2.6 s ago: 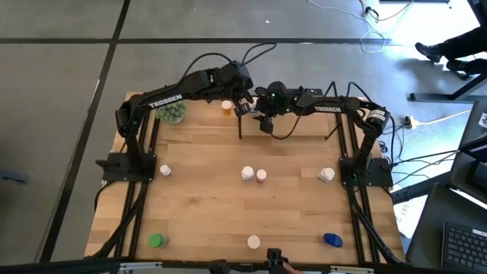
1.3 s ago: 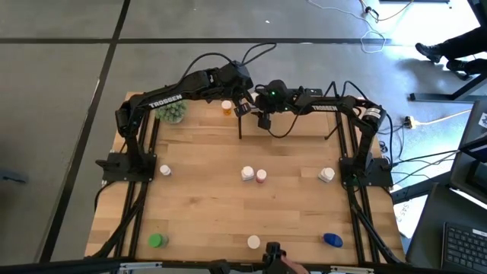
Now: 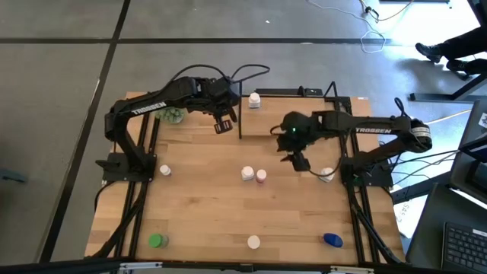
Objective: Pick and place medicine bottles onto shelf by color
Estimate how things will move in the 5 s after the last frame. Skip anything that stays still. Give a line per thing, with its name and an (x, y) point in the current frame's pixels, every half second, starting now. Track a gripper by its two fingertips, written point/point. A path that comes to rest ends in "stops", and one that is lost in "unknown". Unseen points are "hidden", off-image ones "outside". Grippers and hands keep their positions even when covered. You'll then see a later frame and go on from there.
robot's left gripper: (227, 108)/(227, 108) (228, 111)/(228, 111) (226, 115)/(226, 115) (223, 114)/(223, 114) (223, 114)/(223, 114) (223, 114)/(223, 114) (223, 114)/(223, 114) (223, 114)/(223, 114) (226, 126)/(226, 126) (228, 132)/(228, 132) (228, 132)/(228, 132)
robot's right gripper: (281, 162)/(278, 153) (276, 168)/(274, 159) (271, 173)/(269, 164) (267, 175)/(265, 167) (265, 176)/(264, 169) (263, 177)/(261, 166) (265, 180)/(261, 170) (264, 180)/(260, 170) (263, 179)/(259, 169) stops

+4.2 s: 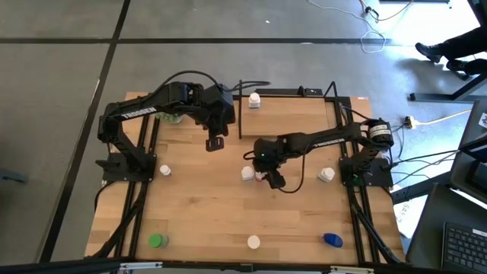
pink bottle with white cap: (260, 176) (259, 175) (259, 174) (259, 168) (258, 153) (256, 129) (255, 119) stops
robot's left gripper: (228, 132)/(228, 132) (228, 132)/(228, 132) (228, 132)/(228, 132) (228, 132)/(228, 132) (226, 132)/(226, 132) (226, 132)/(226, 132) (227, 122)/(227, 122) (226, 118)/(226, 118) stops
robot's right gripper: (262, 179)/(259, 169) (261, 178)/(259, 170) (261, 176)/(259, 169) (263, 174)/(261, 166) (260, 157)/(258, 149) (258, 130)/(256, 122) (256, 123)/(255, 115) (256, 123)/(255, 116) (256, 121)/(255, 112) stops

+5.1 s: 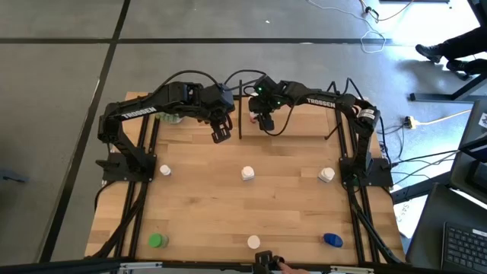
robot's left gripper: (226, 118)/(226, 118) (226, 118)/(226, 118) (226, 118)/(226, 118) (226, 118)/(226, 118) (226, 118)/(226, 118) (226, 118)/(226, 118) (226, 118)/(226, 118) (226, 125)/(226, 125) (227, 131)/(227, 131) (227, 136)/(227, 136) (227, 138)/(227, 138)
robot's right gripper: (254, 119)/(254, 109) (255, 118)/(254, 109) (255, 119)/(255, 110) (255, 120)/(255, 109) (255, 120)/(255, 109) (256, 118)/(256, 108) (259, 112)/(259, 100) (277, 139)/(275, 125) (312, 158)/(313, 146) (328, 164)/(333, 154) (327, 194)/(330, 185)

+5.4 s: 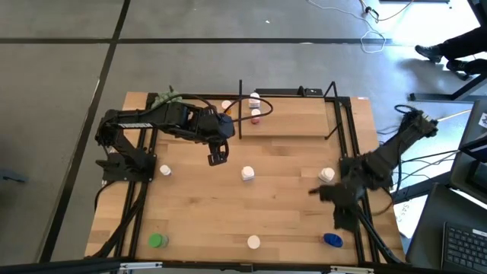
blue-capped bottle: (332, 240) (332, 240) (332, 240) (332, 240) (332, 240) (332, 239) (332, 239) (330, 234) (328, 219) (321, 192) (310, 160)
robot's right gripper: (335, 230)/(335, 219) (334, 241)/(336, 228) (334, 244)/(338, 233) (332, 246)/(336, 234) (332, 245)/(335, 233) (330, 244)/(333, 232) (328, 240)/(330, 231) (325, 238)/(328, 228) (325, 224)/(329, 215) (311, 190)/(314, 181) (296, 152)/(298, 143)

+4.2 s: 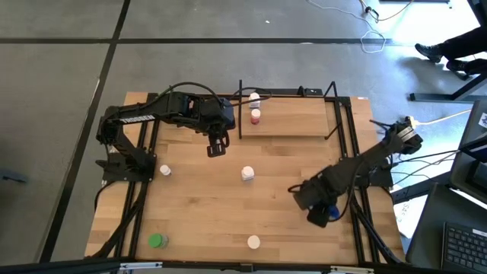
blue-capped bottle: (328, 212) (317, 179) (306, 147) (295, 114) (306, 107) (312, 103) stops
robot's left gripper: (227, 132)/(227, 132) (227, 132)/(227, 132) (227, 132)/(227, 132) (227, 131)/(227, 131) (231, 129)/(231, 129) (235, 123)/(235, 123) stops
robot's right gripper: (323, 213)/(327, 204) (303, 174)/(305, 165) (291, 140)/(293, 131) (293, 117)/(295, 109) (304, 107)/(307, 100) (309, 106)/(312, 99) (309, 107)/(313, 100) (310, 106)/(314, 98) (309, 106)/(313, 99) (309, 106)/(313, 99) (312, 107)/(317, 98)

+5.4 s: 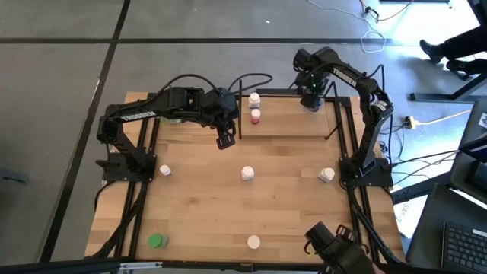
robot's left gripper: (235, 123)/(235, 123) (234, 124)/(234, 124) (224, 126)/(224, 126) (216, 126)/(216, 126) (216, 129)/(216, 129) stops
robot's right gripper: (314, 102)/(319, 92) (305, 91)/(312, 82) (306, 114)/(311, 103) (313, 151)/(319, 140) (273, 169)/(271, 156) (254, 170)/(252, 158) (252, 174)/(250, 162) stops

